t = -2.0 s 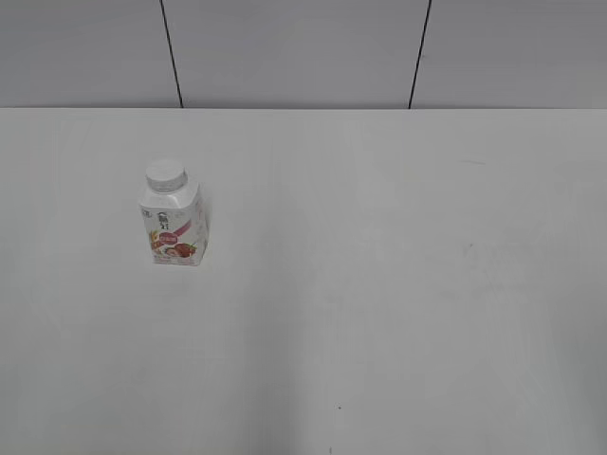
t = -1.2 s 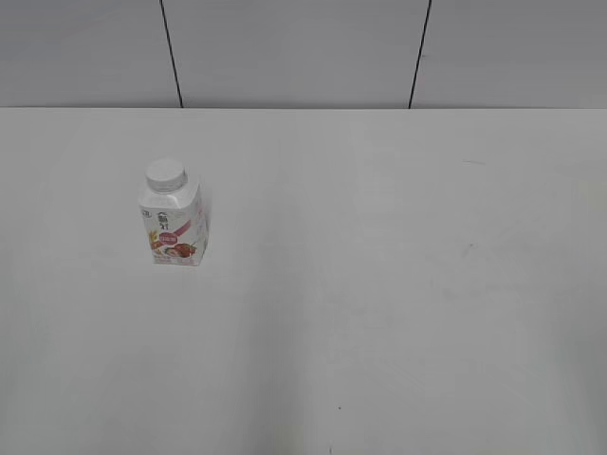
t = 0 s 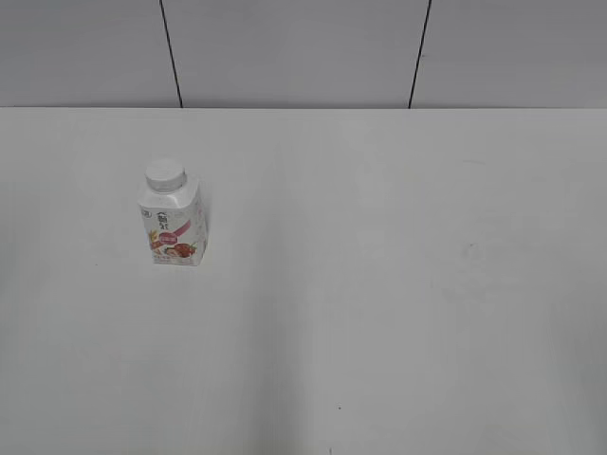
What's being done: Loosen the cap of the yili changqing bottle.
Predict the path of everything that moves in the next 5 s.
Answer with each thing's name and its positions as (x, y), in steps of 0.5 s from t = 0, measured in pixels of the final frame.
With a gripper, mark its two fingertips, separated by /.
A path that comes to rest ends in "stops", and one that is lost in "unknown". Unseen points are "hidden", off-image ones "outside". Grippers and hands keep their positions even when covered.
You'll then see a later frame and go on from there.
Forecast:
robot's left gripper: outside outside outside outside/(25, 139) (28, 142)/(56, 148) (54, 160)/(98, 174) (82, 186)/(108, 214) (117, 195)/(128, 227) (146, 205)/(150, 235) (179, 216)/(179, 246) (196, 228)/(196, 255)

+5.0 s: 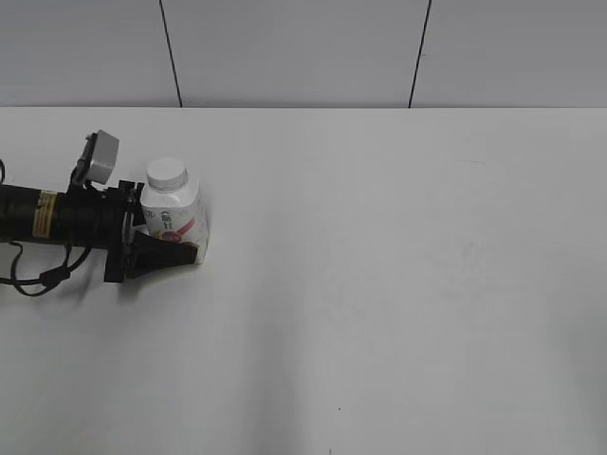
white yogurt bottle: (175, 213) (182, 212) (221, 209) (285, 205) (328, 212) (326, 223) stops
robot's left gripper: (196, 227)/(195, 255) (198, 228)/(198, 250) (249, 225)/(251, 246) (331, 224)/(335, 249) (339, 218)/(347, 241) (338, 237)/(346, 259) stops
robot's right gripper: outside outside outside outside outside outside outside outside outside outside (574, 181)/outside

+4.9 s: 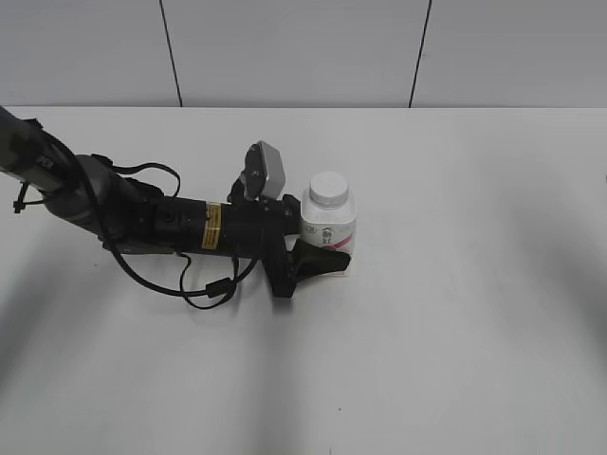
robot's right gripper: outside (453, 152)/(509, 168) (402, 144)/(457, 160) (343, 155)/(399, 163) (313, 175)/(366, 182) (309, 170)/(361, 176) (308, 172)/(359, 178) (310, 185)/(361, 190) (309, 184)/(360, 189) (313, 185)/(353, 189) (314, 185)/(349, 188)

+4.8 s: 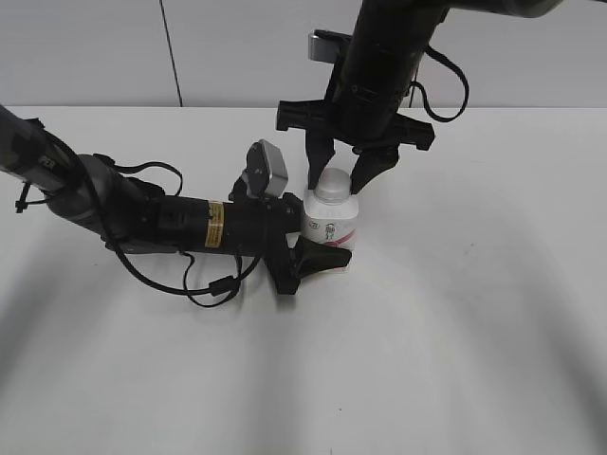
robot's right gripper: (315, 184)/(350, 188) (312, 192)/(343, 187) (323, 200)/(341, 182) (333, 200)/(342, 177) (340, 201)/(337, 175) (340, 201)/(334, 175) (338, 202)/(332, 175) (334, 211)/(329, 173) (327, 206)/(339, 171) (331, 160)/(354, 127) (316, 147)/(361, 133)

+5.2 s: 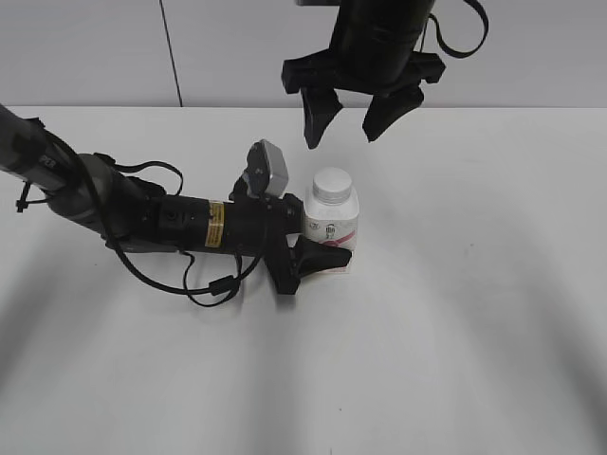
robot's right gripper: (314, 143)/(364, 137) (309, 152)/(362, 151) (305, 180)/(356, 179) (305, 187)/(356, 186) (313, 188)/(348, 187) (315, 188)/(349, 186) (320, 194)/(344, 180) (329, 198)/(336, 175) (336, 199)/(330, 174) stops

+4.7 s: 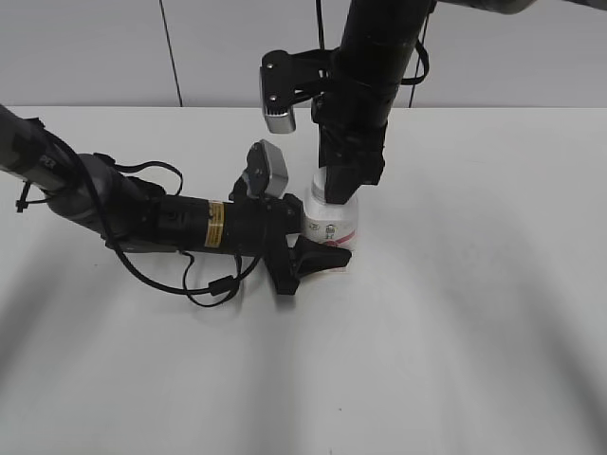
robot's right gripper: (336, 199)/(328, 174) (335, 200)/(327, 174) (333, 203)/(325, 173) (332, 201)/(327, 166) (326, 168)/(338, 134) (319, 152)/(365, 143) (318, 151)/(367, 147) (315, 162)/(364, 159) (309, 179)/(357, 177) (307, 185)/(355, 183) (311, 185)/(350, 184)

